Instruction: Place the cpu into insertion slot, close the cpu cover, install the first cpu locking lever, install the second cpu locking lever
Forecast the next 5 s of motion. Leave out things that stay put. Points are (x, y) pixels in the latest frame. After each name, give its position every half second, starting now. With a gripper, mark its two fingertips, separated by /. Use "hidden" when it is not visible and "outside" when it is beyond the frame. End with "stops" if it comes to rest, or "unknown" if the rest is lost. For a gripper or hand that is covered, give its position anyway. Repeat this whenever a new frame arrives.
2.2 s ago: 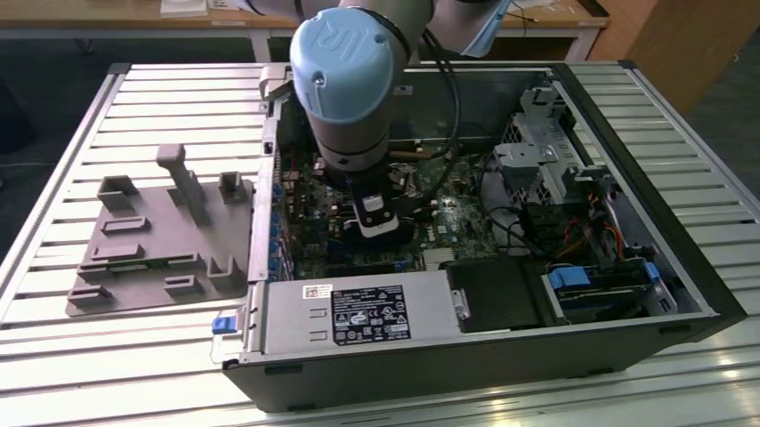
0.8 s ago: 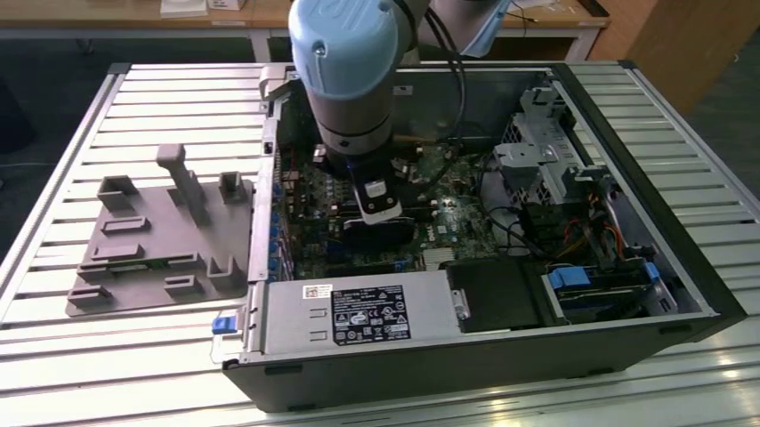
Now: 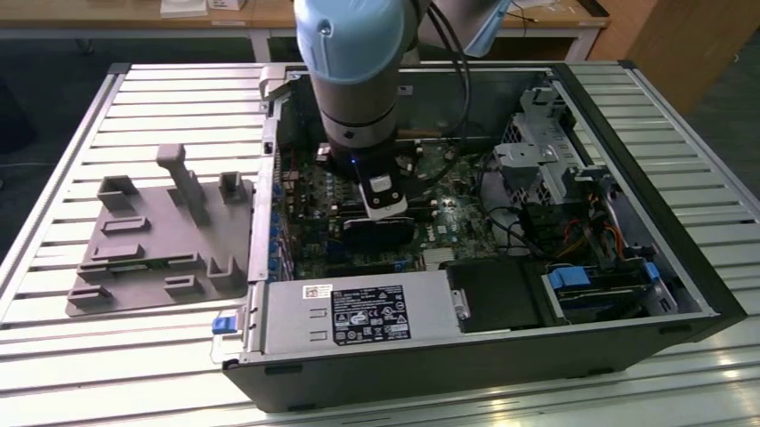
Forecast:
gripper: (369, 193)/(369, 193) (373, 196)/(373, 196) (381, 195)/(381, 195) (387, 194)/(387, 194) (388, 191)/(388, 191) (389, 190)/(388, 190) (389, 188)/(389, 188) (390, 185)/(389, 185) (390, 182)/(389, 182) stops

